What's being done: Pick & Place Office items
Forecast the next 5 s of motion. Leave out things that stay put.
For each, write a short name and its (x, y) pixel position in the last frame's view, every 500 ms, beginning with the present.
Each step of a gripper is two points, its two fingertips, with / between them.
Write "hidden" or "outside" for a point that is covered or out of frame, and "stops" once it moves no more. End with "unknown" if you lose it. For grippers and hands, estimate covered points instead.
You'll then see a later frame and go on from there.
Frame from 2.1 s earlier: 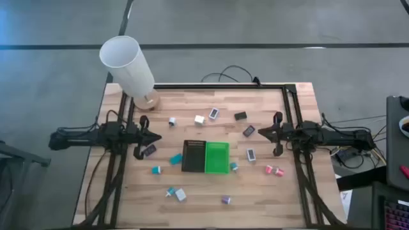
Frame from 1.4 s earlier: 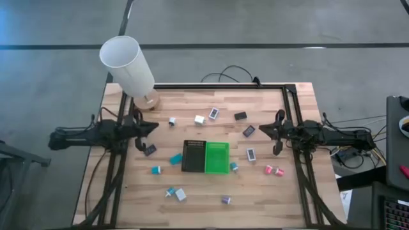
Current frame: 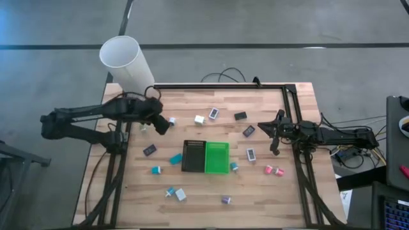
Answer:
robot's left gripper: (160, 116)/(164, 120) (162, 116)/(168, 121) (165, 118)/(172, 123) (168, 116)/(175, 120) (168, 118)/(174, 122) (168, 119)/(175, 124) (168, 120)/(174, 125) (169, 121)/(174, 124) (170, 121)/(173, 124) (174, 116)/(177, 119) (179, 109)/(181, 112)

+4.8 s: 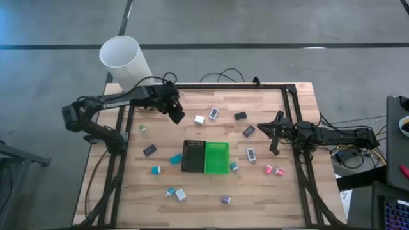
small white and gray stamp: hidden (185, 115) (187, 125) (188, 139) (190, 153) (190, 154) (190, 151) (189, 146) (187, 146) (190, 147) (193, 148)
robot's left gripper: (175, 110)/(178, 113) (186, 115)/(188, 119) (188, 124)/(189, 129) (192, 136)/(193, 141) (192, 154)/(192, 159) (190, 154)/(191, 159) (191, 150)/(192, 155) (190, 146)/(192, 150) (188, 145)/(190, 149) (192, 149)/(194, 153) (192, 148)/(194, 152)

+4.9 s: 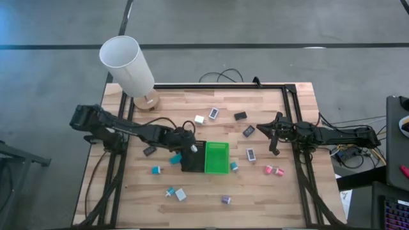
small white and gray stamp: (193, 148) (192, 149) (194, 160) stops
robot's left gripper: (192, 148)/(194, 152) (191, 149)/(193, 154) (194, 148)/(196, 157) (192, 146)/(193, 156) (176, 153)/(177, 163) (170, 151)/(170, 161) (164, 149)/(165, 159) (162, 148)/(162, 158) (160, 144)/(161, 155) (157, 143)/(157, 154) (157, 143)/(156, 154)
robot's right gripper: (256, 127)/(256, 126) (256, 127)/(256, 126) (256, 127)/(256, 126) (256, 127)/(256, 126) (255, 130)/(256, 129) (260, 134)/(260, 134) (262, 152)/(263, 152) (257, 164)/(258, 163) (255, 165)/(260, 162) (253, 162)/(261, 159) (248, 157)/(257, 154)

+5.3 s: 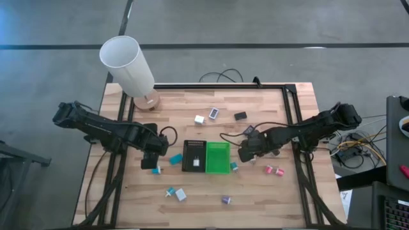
white rectangular ink pad: (251, 155) (251, 155) (251, 155) (251, 155) (252, 155) hidden hidden (238, 139) (230, 146) hidden hidden
robot's left gripper: (156, 143)/(156, 154) (156, 143)/(156, 153) (155, 142)/(155, 153) (154, 142)/(154, 153) (154, 142)/(154, 153) (154, 142)/(154, 153) (171, 141)/(171, 152) (171, 144)/(172, 155) (173, 143)/(173, 153) stops
robot's right gripper: (247, 156)/(256, 153) (247, 155)/(255, 153) (245, 159)/(253, 156) (247, 159)/(254, 157) (249, 157)/(254, 155) (250, 151)/(254, 147) (243, 142)/(246, 137) (237, 145)/(239, 140) (230, 154)/(231, 149) (224, 155)/(225, 150) (217, 159)/(218, 154)

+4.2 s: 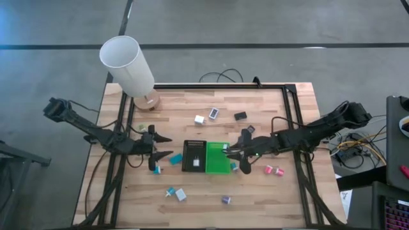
white rectangular ink pad: (226, 149) hidden hidden hidden (215, 158) stops
robot's right gripper: (227, 156)/(227, 151) (220, 158)/(222, 153) (218, 158)/(220, 153) (218, 159)/(220, 154) (217, 160)/(220, 152) (225, 139)/(229, 131) (246, 134)/(251, 128) (247, 127)/(252, 121) (246, 124)/(251, 118) (249, 128)/(255, 121) (246, 130)/(256, 121)

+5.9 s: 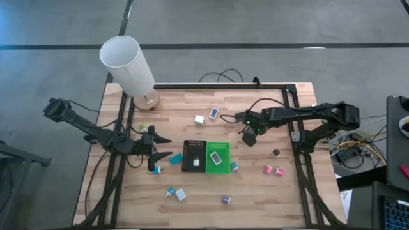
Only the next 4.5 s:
dark purple ink pad: (249, 131) hidden hidden hidden hidden (237, 135) (224, 149) (218, 157) hidden hidden
robot's right gripper: (247, 138)/(255, 128) (242, 138)/(250, 128) (242, 138)/(250, 128) (244, 137)/(249, 129) (246, 131)/(252, 123) (231, 139)/(233, 129) (222, 156)/(223, 145) (217, 166)/(219, 155) (216, 167)/(217, 157) (216, 169)/(218, 157)

